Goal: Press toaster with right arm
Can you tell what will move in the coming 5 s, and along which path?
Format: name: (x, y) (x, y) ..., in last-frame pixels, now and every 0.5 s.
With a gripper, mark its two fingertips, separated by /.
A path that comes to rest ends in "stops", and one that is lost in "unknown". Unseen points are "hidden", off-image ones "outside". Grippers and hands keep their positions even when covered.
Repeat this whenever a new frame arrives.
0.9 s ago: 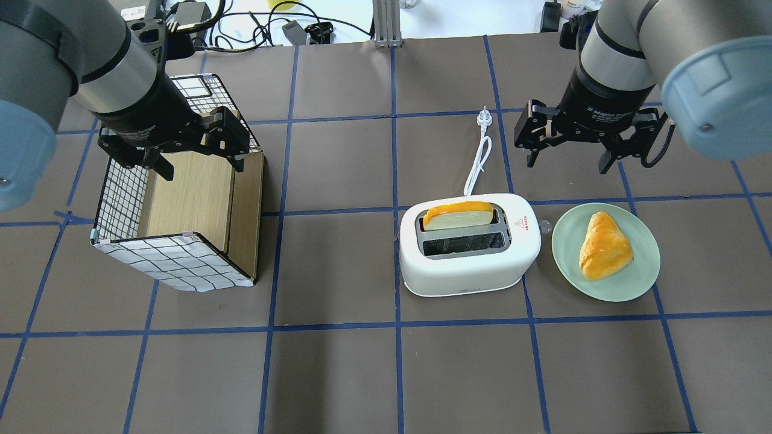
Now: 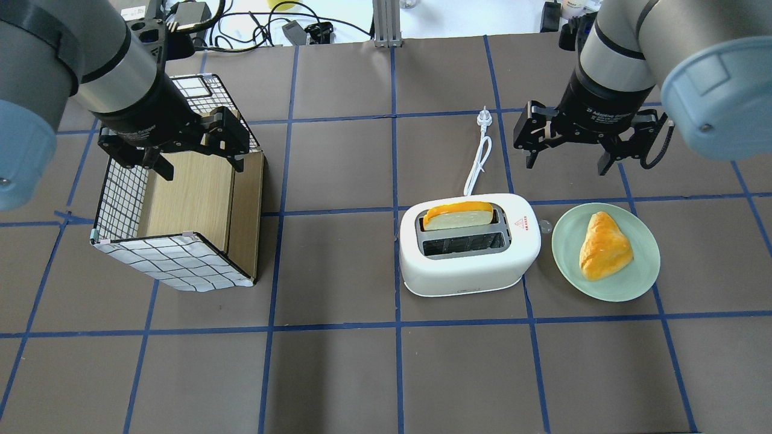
robot's right gripper: (533, 162)/(598, 169) (534, 164)/(599, 171) (534, 164)/(599, 171) (534, 163)/(600, 170) (534, 163)/(600, 170) (536, 158)/(601, 164) (538, 151)/(600, 157) (551, 149)/(588, 153) (578, 151)/(579, 151) (581, 161)/(581, 161) (563, 192)/(563, 192)

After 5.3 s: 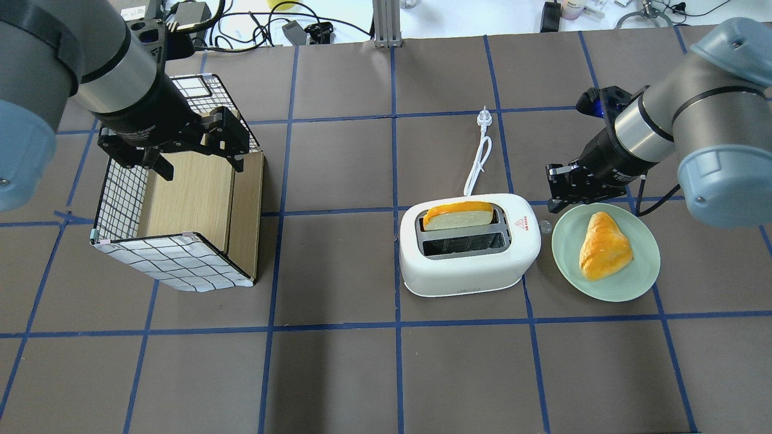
robot's right gripper: (554, 206)/(554, 206) (551, 219)/(552, 219) (545, 227)/(545, 227) (545, 230)/(545, 230) (548, 236)/(549, 236) (542, 235)/(542, 235) (541, 235)/(541, 235) (548, 231)/(548, 231) (562, 220)/(573, 224) (580, 203)/(631, 215) (606, 186)/(666, 195)

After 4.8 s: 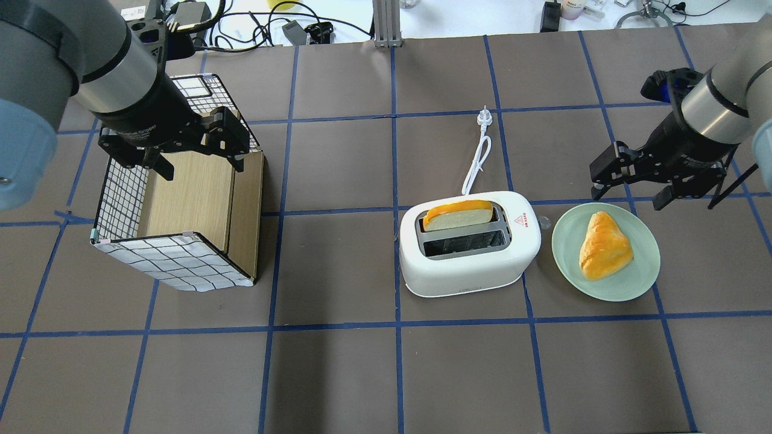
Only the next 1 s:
robot's right gripper: (596, 196)/(652, 206) (606, 172)/(670, 179) (555, 164)/(621, 170)

